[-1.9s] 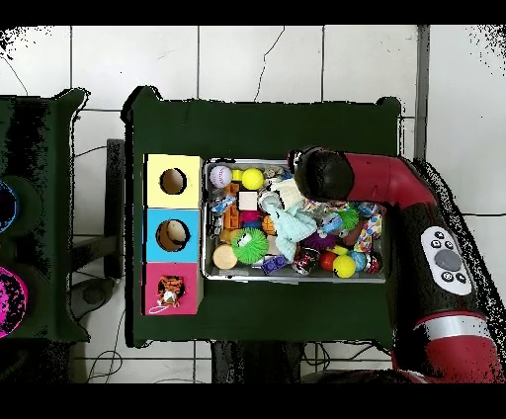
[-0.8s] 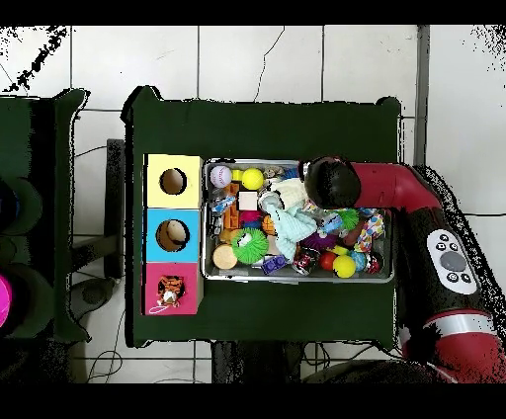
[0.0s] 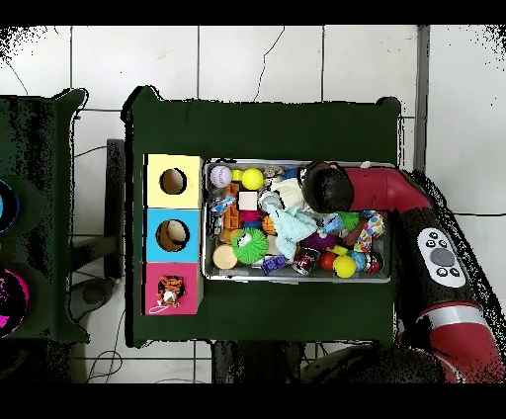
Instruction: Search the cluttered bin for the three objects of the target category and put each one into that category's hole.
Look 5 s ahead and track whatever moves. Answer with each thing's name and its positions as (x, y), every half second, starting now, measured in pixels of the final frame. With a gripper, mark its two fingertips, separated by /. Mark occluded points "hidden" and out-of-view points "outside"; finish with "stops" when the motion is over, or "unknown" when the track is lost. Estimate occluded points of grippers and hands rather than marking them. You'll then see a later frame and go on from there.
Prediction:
small yellow and brown plush animal: hidden hidden hidden hidden hidden hidden (306, 193) (283, 201) (257, 210) (237, 218) (232, 219)
blue spiky ball: (294, 175) (294, 175) (294, 175) (294, 175) (294, 176) (295, 177) (294, 177) (288, 178) (272, 183) (255, 189) (254, 189)
gripper: (310, 169)/(325, 166) (309, 171)/(323, 168) (319, 169)/(322, 168) (321, 169)/(321, 169) (320, 170)/(320, 170) (326, 176)/(326, 176) (318, 173)/(318, 173) (290, 187)/(290, 187) (269, 207)/(269, 207) (250, 213)/(250, 213) (242, 212)/(242, 212)

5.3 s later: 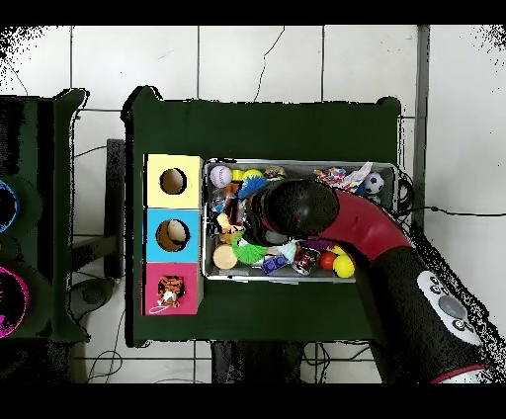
small yellow and brown plush animal: (230, 220) (217, 232) (194, 243) (184, 257) (180, 267) (169, 289) (166, 299) (160, 299) (159, 291) (160, 286) (162, 285)
blue spiky ball: (254, 190) (253, 192) (241, 212) (231, 222) (229, 230) (226, 237) (220, 246) stops
gripper: (240, 213)/(240, 213) (225, 225)/(225, 225) (207, 236)/(207, 236) (197, 249)/(197, 249) (195, 258)/(195, 258) (187, 284)/(187, 284) (181, 299)/(181, 299) (172, 295)/(172, 295) (172, 286)/(172, 286) (173, 280)/(173, 280) (178, 278)/(178, 278)

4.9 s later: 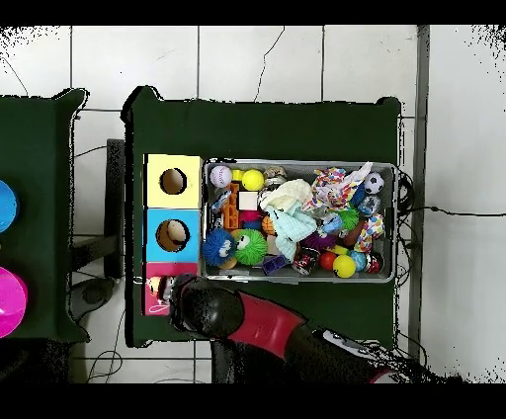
small yellow and brown plush animal: (161, 285) (165, 286) (168, 286) (170, 287) (171, 287) hidden hidden (169, 285) (173, 288) stops
gripper: (175, 280)/(175, 280) (178, 277)/(178, 277) (177, 277)/(177, 277) (178, 277)/(179, 277) (179, 277)/(181, 277) (182, 280)/(183, 280) (184, 282)/(186, 282) (191, 283)/(191, 283) (205, 283)/(207, 283) (205, 281)/(221, 282) (212, 281)/(228, 282)

